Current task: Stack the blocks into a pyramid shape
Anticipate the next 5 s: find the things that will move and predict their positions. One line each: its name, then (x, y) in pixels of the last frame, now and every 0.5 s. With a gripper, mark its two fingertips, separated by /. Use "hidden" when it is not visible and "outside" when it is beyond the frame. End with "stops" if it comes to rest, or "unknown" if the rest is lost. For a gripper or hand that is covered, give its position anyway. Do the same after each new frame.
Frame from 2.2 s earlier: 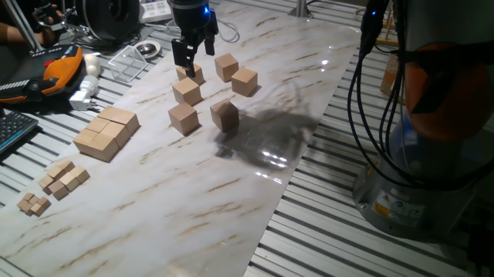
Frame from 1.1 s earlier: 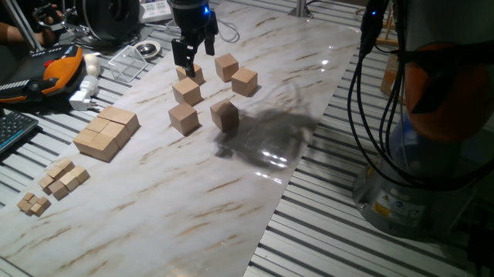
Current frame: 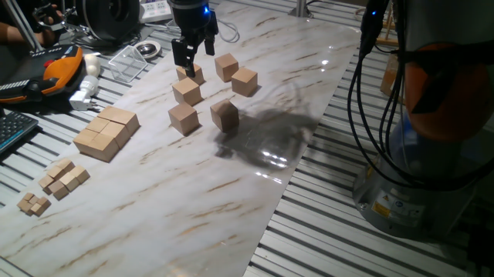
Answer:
gripper: (192, 73)/(210, 54) (192, 73)/(210, 54) (192, 73)/(210, 54) (196, 73)/(208, 59) (202, 71)/(205, 65) stops

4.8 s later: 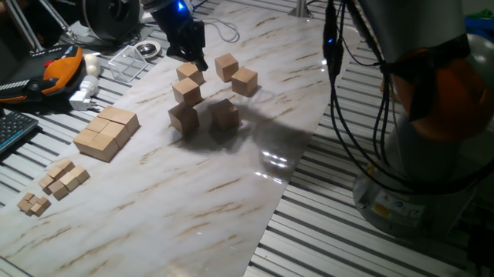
gripper: (203, 68)/(203, 68) (203, 68)/(203, 68) (205, 59)/(205, 59) (217, 55)/(217, 55) (231, 54)/(231, 54) (231, 55)/(231, 55) (232, 55)/(232, 55) (233, 56)/(233, 56) (239, 61)/(239, 61) (244, 68)/(244, 68) (248, 75)/(248, 75)

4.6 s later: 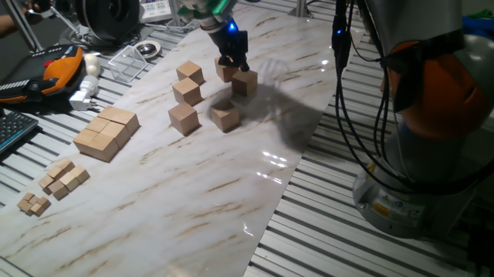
wooden cube: (245, 82) (245, 82) (245, 82) (245, 82) (244, 81) (244, 81) (244, 82) (243, 82) (241, 79) (238, 76) (235, 72)
gripper: (245, 70)/(245, 70) (248, 75)/(248, 75) (250, 81)/(250, 81) (250, 82)/(250, 82) (249, 81)/(249, 81) (246, 77)/(246, 77) (250, 81)/(250, 81) (250, 82)/(250, 82) (245, 77)/(245, 77) (244, 73)/(244, 73) (244, 69)/(244, 69)

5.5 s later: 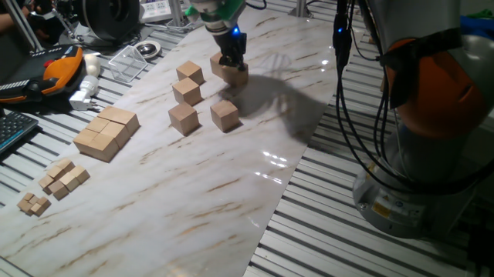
gripper: (241, 69)/(241, 69) (235, 74)/(235, 74) (231, 75)/(231, 75) (231, 74)/(231, 74) (230, 75)/(230, 75) (238, 80)/(238, 80) (243, 77)/(243, 77) (240, 73)/(240, 73) (239, 74)/(239, 74) (233, 77)/(233, 77) (223, 88)/(230, 83)

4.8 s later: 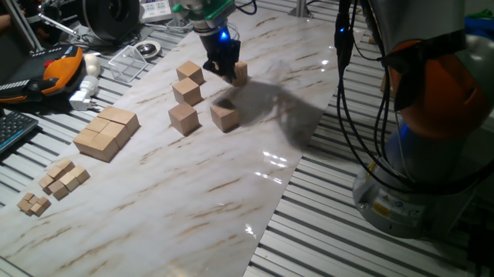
wooden cube: (225, 115) (225, 115) (225, 115) (225, 115) (225, 115) (225, 115) (225, 115) (226, 114) (231, 109) (239, 95) (241, 89)
gripper: (228, 82)/(232, 79) (218, 94)/(230, 85) (219, 96)/(232, 88) (216, 97)/(233, 85) (214, 100)/(231, 87) (210, 108)/(229, 95) (212, 113)/(230, 101) (215, 115)/(231, 104) (223, 108)/(235, 97) (232, 97)/(242, 85) (235, 91)/(244, 79)

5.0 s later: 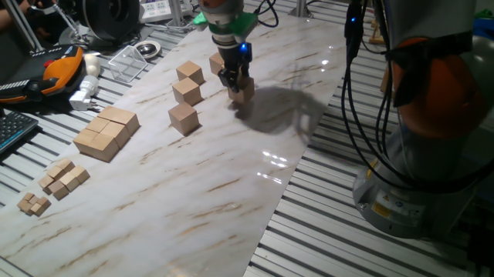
wooden cube: (241, 89) (245, 83) (248, 80) (247, 77) stops
gripper: (235, 91)/(244, 79) (239, 84)/(247, 72) (242, 80)/(252, 68) (241, 79)/(250, 67) (241, 77)/(250, 65) (240, 78)/(249, 66) (240, 78)/(249, 67) (238, 78)/(249, 64) (227, 73)/(242, 57) (209, 73)/(227, 58) (198, 83)/(215, 70)

